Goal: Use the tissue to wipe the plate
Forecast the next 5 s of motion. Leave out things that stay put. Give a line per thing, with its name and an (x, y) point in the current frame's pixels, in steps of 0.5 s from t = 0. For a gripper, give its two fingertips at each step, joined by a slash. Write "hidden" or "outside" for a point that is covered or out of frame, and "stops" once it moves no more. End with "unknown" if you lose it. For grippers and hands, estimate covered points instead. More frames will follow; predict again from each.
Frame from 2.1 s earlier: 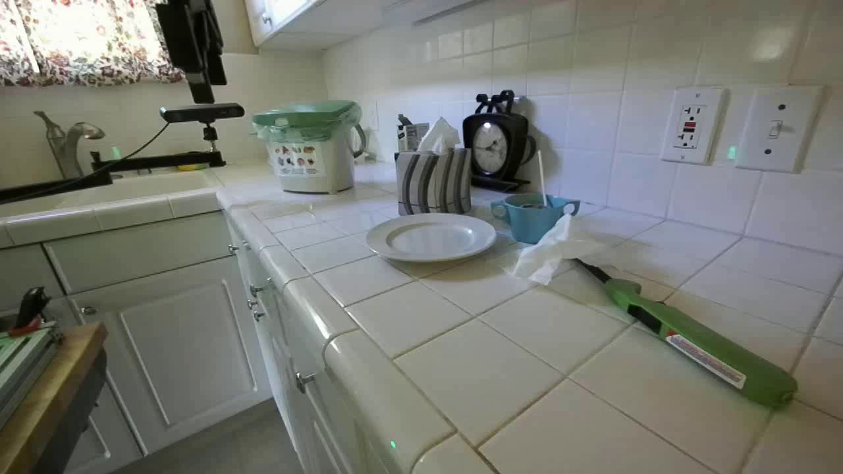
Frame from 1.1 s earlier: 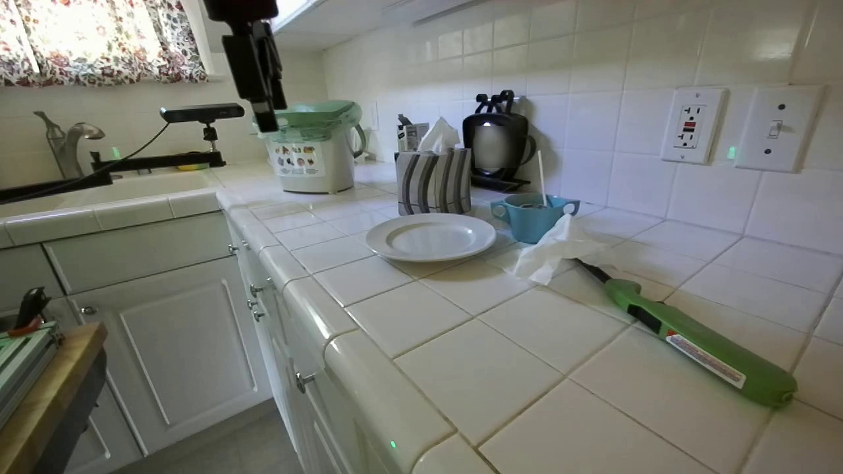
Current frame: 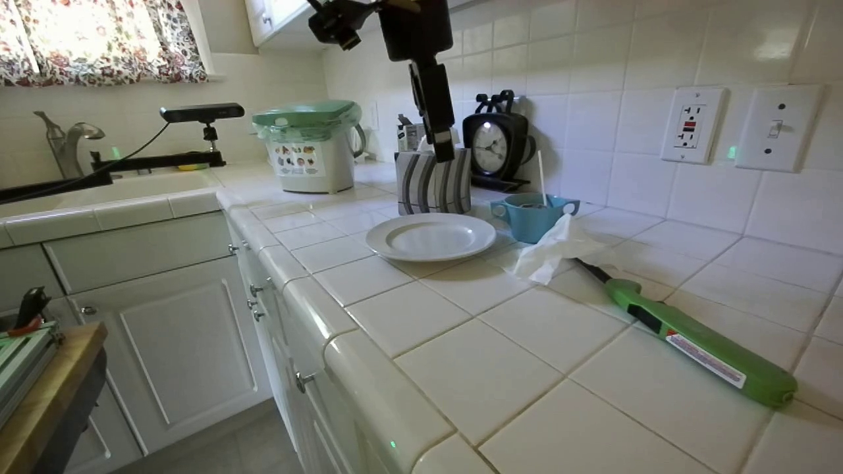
white tissue: (558, 252) (558, 252) (558, 252) (559, 253) (562, 261) (525, 241) (474, 213) (436, 218) (432, 234) stops
gripper: (447, 161)/(437, 145) (508, 215)/(492, 192) (552, 230)/(530, 207) (558, 241)/(544, 227) (557, 251)/(556, 250) (564, 235)/(564, 235) (488, 185)/(488, 184) (438, 192)/(438, 192) (433, 231)/(433, 231) (442, 239)/(442, 239) (430, 227)/(430, 227)

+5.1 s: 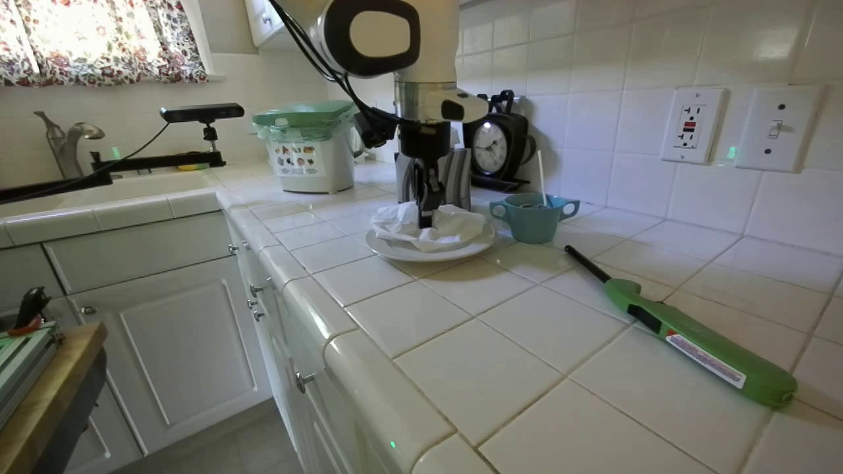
gripper: (426, 228)/(426, 228) (426, 239)/(426, 239) (438, 247)/(437, 246) (436, 236)/(435, 236) (419, 242)/(419, 242) (437, 249)/(437, 249) (439, 236)/(439, 235) (423, 235)/(423, 234) (432, 248)/(432, 248) (463, 233)/(463, 233) (437, 225)/(437, 225)

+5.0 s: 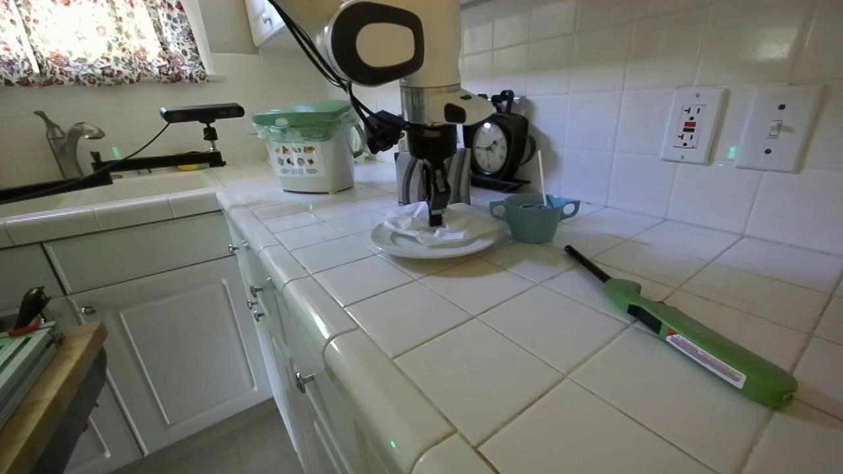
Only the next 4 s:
white tissue: (439, 224) (431, 233) (442, 235) (460, 241) (478, 247) (497, 254) (520, 267) (534, 270) (537, 269)
gripper: (437, 225)/(437, 225) (427, 239)/(427, 239) (443, 246)/(442, 245) (439, 237)/(439, 237) (462, 225)/(462, 224) (501, 236)/(501, 236) (522, 274)/(522, 274) (551, 261)/(547, 249) (487, 175)/(483, 165)

